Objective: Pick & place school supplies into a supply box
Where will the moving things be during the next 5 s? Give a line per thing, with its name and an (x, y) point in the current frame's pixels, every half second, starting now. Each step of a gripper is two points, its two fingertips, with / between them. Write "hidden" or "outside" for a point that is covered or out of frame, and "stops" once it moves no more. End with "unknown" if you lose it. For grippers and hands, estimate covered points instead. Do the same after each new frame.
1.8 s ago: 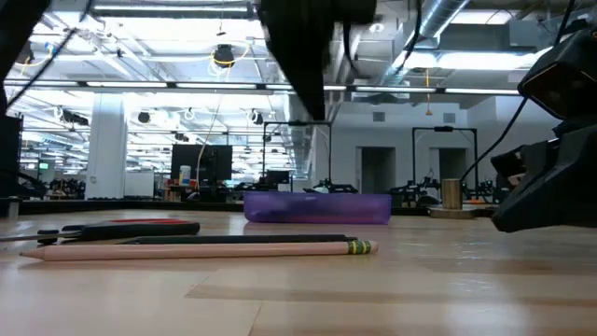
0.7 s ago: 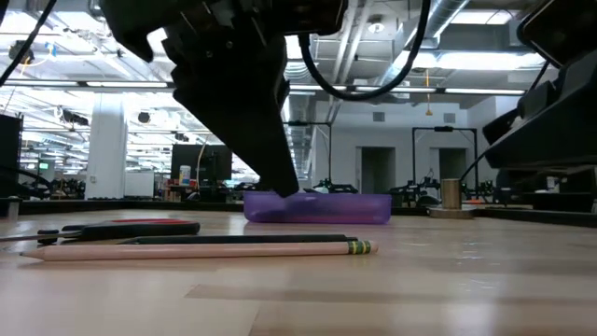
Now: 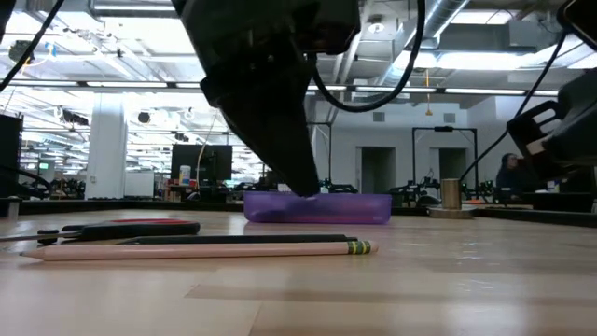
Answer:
black pen: (237, 241) (229, 239) (238, 226) (258, 206) (287, 200) (327, 215) (360, 227) (360, 227) (359, 227) (353, 227) (331, 173)
wooden pencil: (200, 250) (200, 250) (204, 250) (212, 251) stops
robot's left gripper: (309, 193)/(314, 194) (322, 201)/(330, 202) (308, 263)/(314, 272) (320, 247)/(321, 248) (339, 158)/(339, 159) (335, 150)/(335, 151) (336, 172)/(336, 173) (373, 207)/(365, 212) (365, 229)/(351, 239) (352, 247)/(351, 248) (336, 175)/(336, 175)
robot's right gripper: (557, 160)/(557, 160) (558, 160)/(558, 160) (557, 162)/(557, 162) (558, 167)/(557, 167) (558, 171)/(558, 171) (560, 189)/(560, 189) (595, 222)/(595, 222) outside outside stops

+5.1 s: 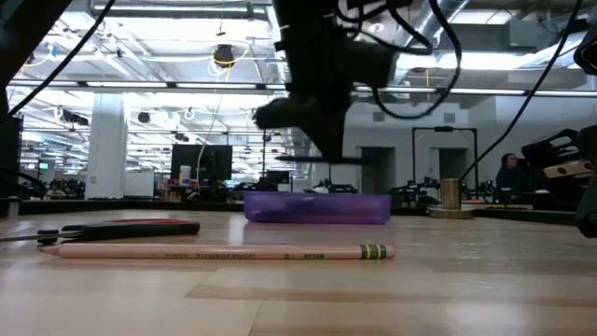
black pen: (326, 160) (315, 214) stops
wooden pencil: (216, 251) (216, 251) (216, 251) (216, 251) (219, 250) (222, 249) (233, 245) (274, 228) (292, 198) (304, 165) (314, 153)
robot's left gripper: (336, 159)/(336, 160) (321, 173)/(321, 173) (288, 168)/(287, 166) (369, 143)/(374, 139) (370, 212)/(383, 215) (353, 289)/(363, 305) (377, 288)/(377, 289) (427, 215)/(427, 215) (414, 197)/(414, 197) (399, 158)/(399, 158) (378, 152)/(378, 152)
robot's right gripper: (595, 241)/(595, 241) (595, 250)/(595, 250) (595, 257)/(595, 257) outside outside outside outside outside outside outside outside

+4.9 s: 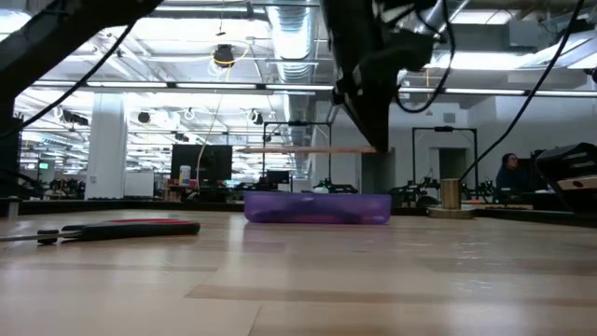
wooden pencil: (312, 150) (322, 164) (315, 218) stops
red and black scissors: (101, 231) (101, 231) (101, 231) (101, 231) (101, 231) (101, 231) (101, 231) (101, 231) (101, 231) (102, 231) (118, 232)
robot's left gripper: (384, 147)/(384, 147) (380, 155)/(380, 155) (367, 161)/(369, 161) (333, 129)/(339, 121) (271, 17)/(274, 0) (105, 109)/(103, 99) (147, 200)/(160, 194) (165, 201)/(175, 197) (159, 202)/(165, 198) (148, 228)/(158, 226) (160, 252)/(172, 252)

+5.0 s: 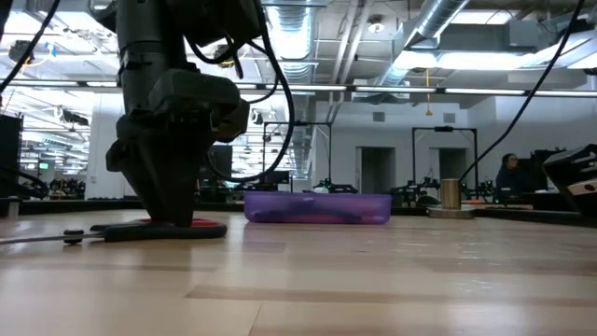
red and black scissors: (118, 232) (137, 217) (162, 179) (231, 214) (246, 226) (246, 226) (246, 226) (244, 226) (252, 226) (261, 216) (297, 198)
robot's left gripper: (160, 252)/(172, 252) (176, 245)/(180, 245) (242, 173)/(246, 170) (313, 119)/(314, 119) (308, 114)/(311, 111) (224, 182)/(237, 187) (221, 201)/(238, 209) (205, 236)/(221, 246) (207, 257)/(209, 258) (229, 223)/(229, 223) (284, 173)/(284, 173)

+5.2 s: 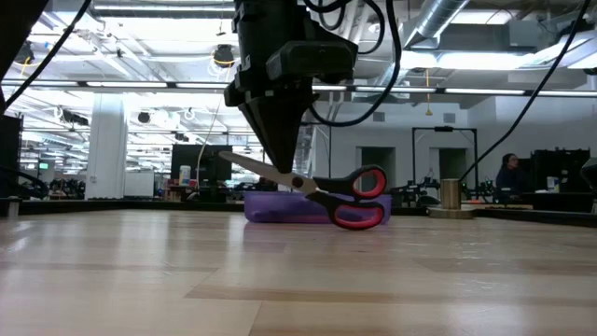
wooden pencil: (315, 218) (315, 218) (309, 218) (303, 218) (298, 217) stops
red and black scissors: (312, 190) (310, 189) (304, 199) (298, 209) (293, 219) (295, 229) (292, 228) (290, 227) (296, 230) (322, 240) (336, 242)
purple supply box: (317, 208) (317, 208) (312, 208) (306, 207) stops
robot's left gripper: (284, 172)/(284, 172) (284, 168)/(284, 168) (306, 119)/(306, 119) (310, 133)/(310, 133) (300, 144)/(300, 144) (307, 138)/(307, 138) (265, 194)/(256, 204) (227, 237)/(214, 248) (217, 249)/(217, 249) (249, 216)/(249, 216) (261, 213)/(255, 217)

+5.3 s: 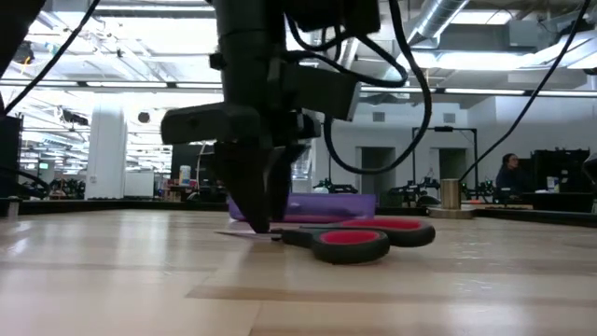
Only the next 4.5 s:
red and black scissors: (336, 239) (351, 243) (366, 247) (369, 247) (370, 247) (375, 246) (382, 241) (372, 224) (352, 199) (332, 174)
robot's left gripper: (271, 243)/(253, 257) (256, 265)/(254, 266) (313, 188)/(313, 188) (308, 184)/(303, 184) (327, 194)/(307, 200) (305, 277)/(282, 291) (308, 274)/(305, 276) (353, 182)/(352, 183) (318, 136)/(317, 137) (307, 165)/(307, 166)

